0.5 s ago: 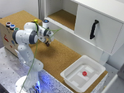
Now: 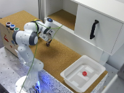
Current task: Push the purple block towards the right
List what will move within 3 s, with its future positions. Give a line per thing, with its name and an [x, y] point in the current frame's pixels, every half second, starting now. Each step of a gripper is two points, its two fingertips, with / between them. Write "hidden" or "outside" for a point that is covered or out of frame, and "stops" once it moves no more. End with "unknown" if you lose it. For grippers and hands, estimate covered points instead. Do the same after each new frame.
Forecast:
purple block: [48, 45] [48, 45] [48, 45] [48, 45] [49, 45] [51, 47] [54, 49]
gripper: [49, 39]/[44, 35] [48, 40]/[43, 36] [47, 39]/[44, 38] [47, 40]/[47, 40] [48, 42]/[48, 42] [51, 43]/[51, 43] [54, 45]/[54, 45]

